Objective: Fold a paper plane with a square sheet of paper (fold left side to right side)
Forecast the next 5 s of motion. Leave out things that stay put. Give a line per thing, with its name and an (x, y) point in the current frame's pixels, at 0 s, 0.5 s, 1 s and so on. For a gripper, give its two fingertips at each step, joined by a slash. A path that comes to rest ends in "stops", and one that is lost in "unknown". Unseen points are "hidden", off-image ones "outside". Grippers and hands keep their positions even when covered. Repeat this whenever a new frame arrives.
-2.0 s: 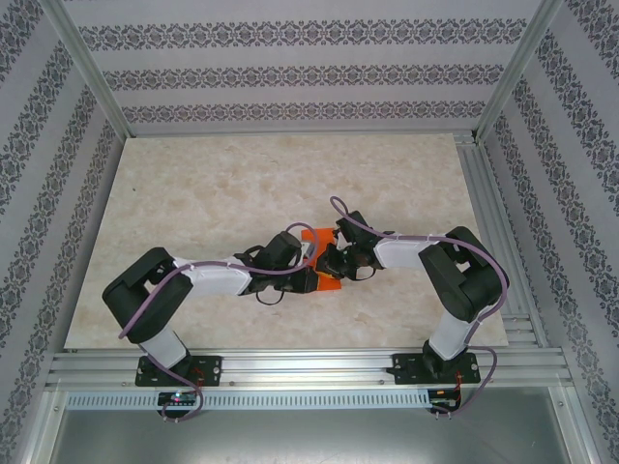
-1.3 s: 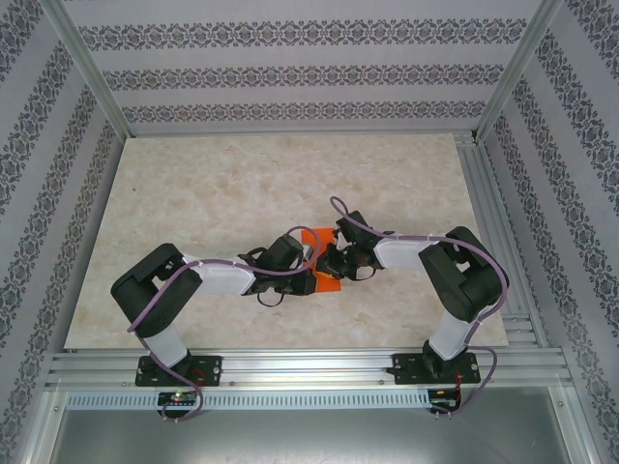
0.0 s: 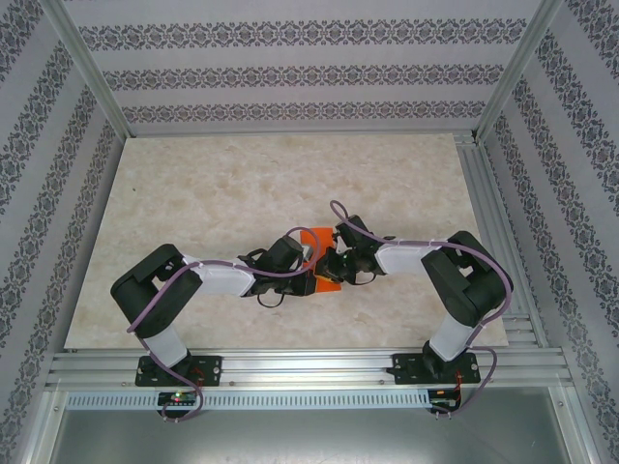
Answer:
robot's right gripper: (315, 275)/(317, 276) (316, 273)/(319, 275) (327, 266)/(329, 267) (327, 258)/(330, 259) (320, 268)/(323, 269) (320, 269)/(322, 270) (320, 269)/(322, 270) (320, 268)/(322, 269) (316, 275)/(318, 276) (312, 282)/(314, 283) (319, 279)/(320, 280)

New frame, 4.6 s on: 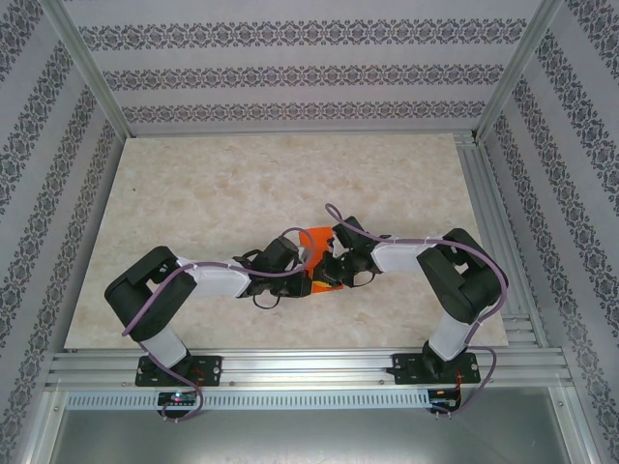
robot's left gripper: (309, 289)/(310, 289) (309, 289)/(310, 289) (309, 289)/(310, 290) (309, 289)/(310, 289) (308, 287)/(309, 287) (308, 287)/(309, 288) (300, 266)/(314, 267) (305, 266)/(319, 265) (316, 261)/(318, 261) (314, 258)/(315, 258) (305, 257)/(314, 256)
robot's right gripper: (312, 282)/(314, 283) (322, 277)/(324, 277) (318, 272)/(320, 273) (325, 264)/(327, 265) (334, 261)/(336, 262) (353, 253)/(356, 254) (356, 251)/(366, 258) (345, 244)/(357, 255) (337, 254)/(346, 263) (329, 251)/(337, 258) (330, 253)/(330, 254)

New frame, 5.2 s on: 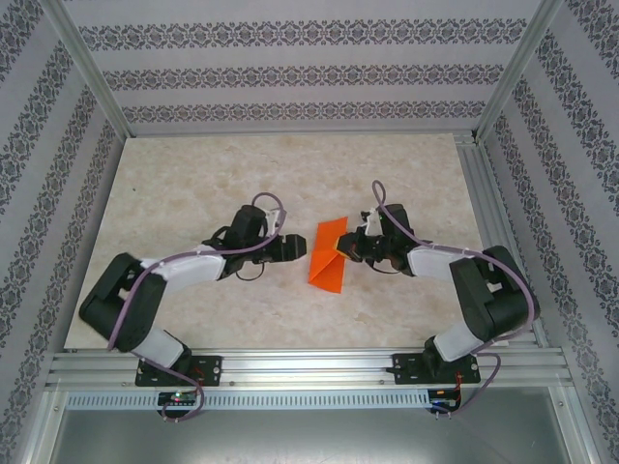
orange paper sheet: (328, 254) (319, 226) (311, 197) (307, 182) (300, 204) (287, 239) (287, 251) (291, 255) stops
robot's left gripper: (290, 250)/(306, 248) (276, 224)/(288, 214) (291, 203)/(292, 200) (296, 204)/(296, 203) (300, 221)/(301, 221) (270, 255)/(271, 256) (292, 268)/(302, 275) (287, 240)/(308, 241) (266, 250)/(283, 243) (271, 255)/(287, 248) (277, 256)/(287, 251)
robot's right gripper: (333, 248)/(333, 248) (343, 186)/(343, 186) (318, 180)/(318, 180) (314, 179)/(314, 179) (358, 185)/(369, 190) (412, 223)/(433, 235) (418, 234)/(440, 248) (367, 230)/(390, 244) (306, 236)/(320, 243) (297, 235)/(310, 242) (297, 236)/(310, 243)

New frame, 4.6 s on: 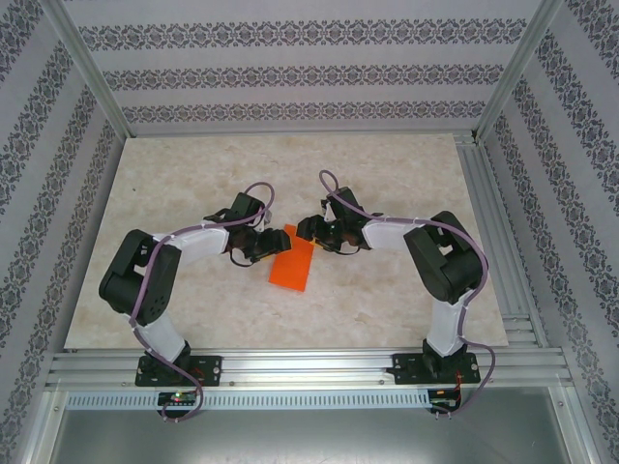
orange paper sheet: (293, 257) (294, 258) (295, 256) (296, 257) (296, 259) (297, 261) (297, 262) (298, 263) (299, 263) stops
robot's left gripper: (272, 255)/(288, 248) (279, 255)/(287, 251) (281, 252)/(284, 251) (286, 255)/(286, 255) (286, 257)/(286, 257) (286, 257)/(286, 257) (280, 262)/(288, 257) (280, 247)/(285, 245) (297, 248)/(300, 247) (300, 249)/(302, 248) (303, 249)/(304, 249)
robot's right gripper: (297, 235)/(309, 242) (297, 236)/(310, 243) (304, 232)/(320, 237) (298, 287)/(317, 273) (280, 301)/(293, 280) (292, 281)/(292, 281) (293, 284)/(293, 284) (291, 287)/(291, 287) (293, 287)/(293, 287) (301, 282)/(301, 282) (308, 281)/(308, 281)

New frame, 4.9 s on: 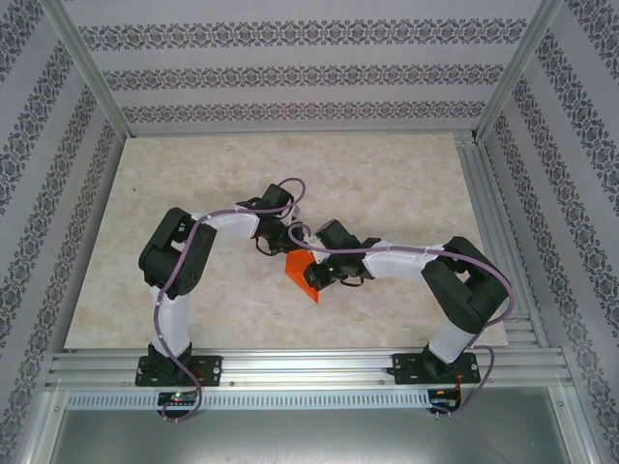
robot's left gripper: (303, 249)/(304, 249) (303, 249)/(304, 249) (304, 250)/(305, 249) (304, 249)/(305, 249) (300, 249)/(307, 247) (290, 246)/(292, 245) (301, 272)/(302, 271) (301, 277)/(302, 276) stops
robot's right gripper: (306, 281)/(306, 281) (310, 282)/(310, 282) (312, 281)/(312, 281) (313, 281)/(313, 281) (313, 281)/(313, 281) (313, 281)/(313, 281) (313, 281)/(313, 281) (313, 281)/(313, 281) (313, 281)/(313, 281) (323, 267)/(328, 266) (302, 288)/(306, 288)

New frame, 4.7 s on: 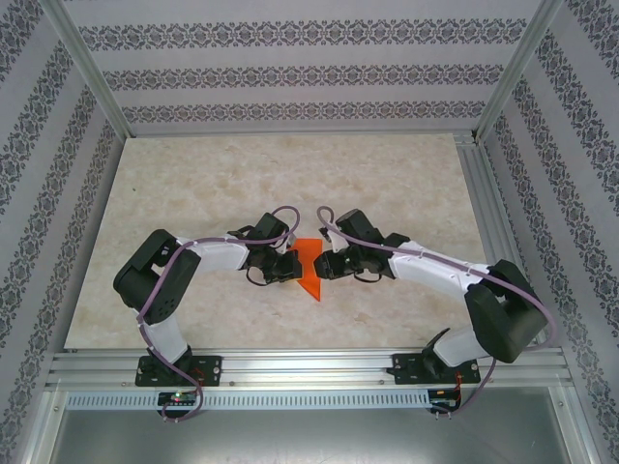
robot's right gripper: (315, 271)/(320, 270) (304, 294)/(307, 294) (306, 297)/(309, 297) (313, 306)/(317, 306) (308, 294)/(311, 294) (303, 290)/(304, 290) (311, 294)/(313, 294) (324, 308)/(326, 308) (313, 293)/(314, 294) stops

